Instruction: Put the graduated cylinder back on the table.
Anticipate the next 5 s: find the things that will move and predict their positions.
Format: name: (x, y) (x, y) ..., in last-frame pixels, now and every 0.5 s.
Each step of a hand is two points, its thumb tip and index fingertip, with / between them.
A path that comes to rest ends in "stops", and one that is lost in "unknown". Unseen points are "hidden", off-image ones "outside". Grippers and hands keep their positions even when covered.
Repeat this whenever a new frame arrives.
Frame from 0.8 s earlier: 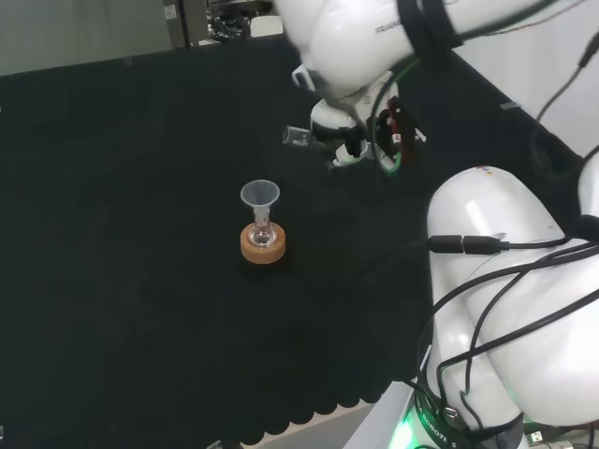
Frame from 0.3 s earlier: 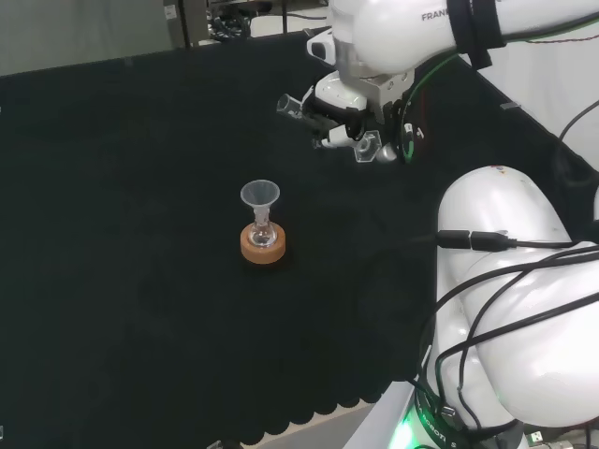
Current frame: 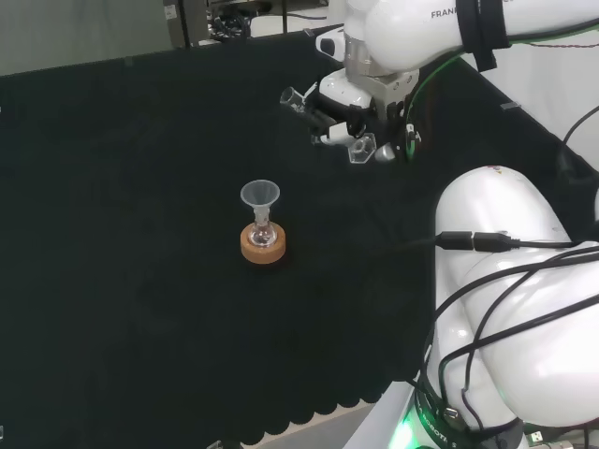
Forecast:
clear glass graduated cylinder: (327, 123) (313, 114) (308, 107) (302, 111) (299, 120) (299, 126) stops
white and black robot hand: (314, 139)/(308, 110) (300, 127)/(296, 101) (295, 116)/(293, 94) (290, 119)/(289, 97) (287, 125)/(287, 106) (287, 130)/(287, 112) (288, 133)/(288, 115) (289, 133)/(287, 116) (290, 133)/(284, 116) (291, 129)/(284, 108) (294, 123)/(288, 94)

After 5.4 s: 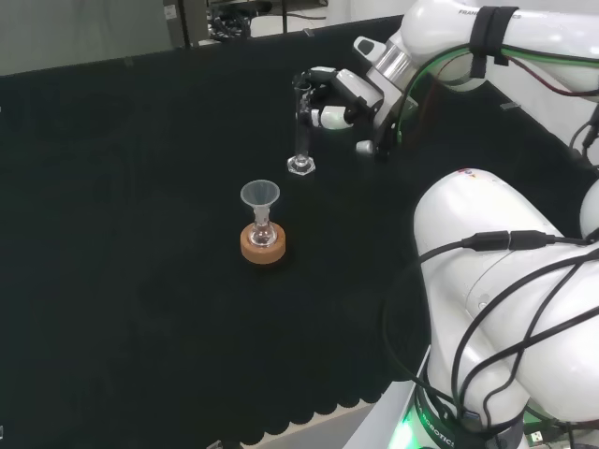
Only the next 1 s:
white and black robot hand: (302, 116)/(297, 82) (309, 96)/(311, 59) (314, 80)/(322, 41)

